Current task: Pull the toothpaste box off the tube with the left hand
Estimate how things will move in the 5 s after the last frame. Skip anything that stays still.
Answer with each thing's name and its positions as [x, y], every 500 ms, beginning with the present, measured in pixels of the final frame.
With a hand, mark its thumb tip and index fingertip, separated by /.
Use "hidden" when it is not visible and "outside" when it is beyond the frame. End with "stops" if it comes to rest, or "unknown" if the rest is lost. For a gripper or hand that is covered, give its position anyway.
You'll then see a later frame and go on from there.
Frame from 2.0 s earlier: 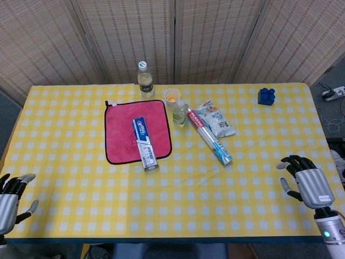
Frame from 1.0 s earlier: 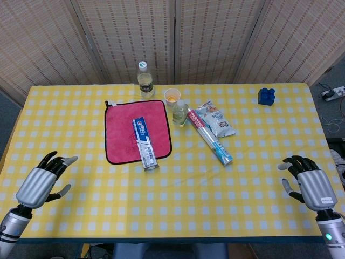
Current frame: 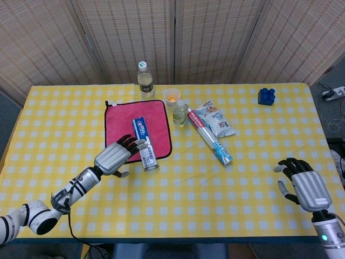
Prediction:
blue and white toothpaste box: [145, 144] [145, 144] [145, 144] [146, 141] [127, 142] [124, 144] [123, 144] [123, 144] [121, 145] [113, 152] [113, 152]
left hand: [128, 173]/[147, 145] [137, 171]/[157, 144] [141, 169]/[162, 144] [144, 167]/[157, 140] [128, 163]/[133, 138] [126, 161]/[132, 133] [138, 154]/[138, 127] [146, 148]/[141, 124] [137, 146]/[130, 121] [128, 147]/[118, 124] [120, 147]/[115, 124]

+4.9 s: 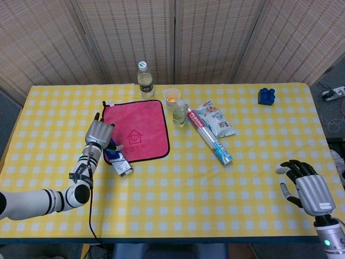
blue and white toothpaste box: [113, 152] [113, 152] [113, 152] [113, 152] [113, 152] [108, 150] [92, 144] [70, 139] [57, 130] [92, 155] [109, 171]
white toothpaste tube: hidden hidden hidden hidden hidden [116, 155] [114, 153] [114, 151] [116, 140] stops
left hand: [123, 146]/[114, 124] [111, 151]/[122, 126] [109, 159]/[122, 139] [111, 160]/[125, 140] [110, 158]/[122, 140] [107, 156]/[116, 136] [94, 151]/[99, 131] [75, 147]/[79, 125] [61, 140]/[65, 114] [85, 161]/[95, 138] [95, 173]/[111, 145]

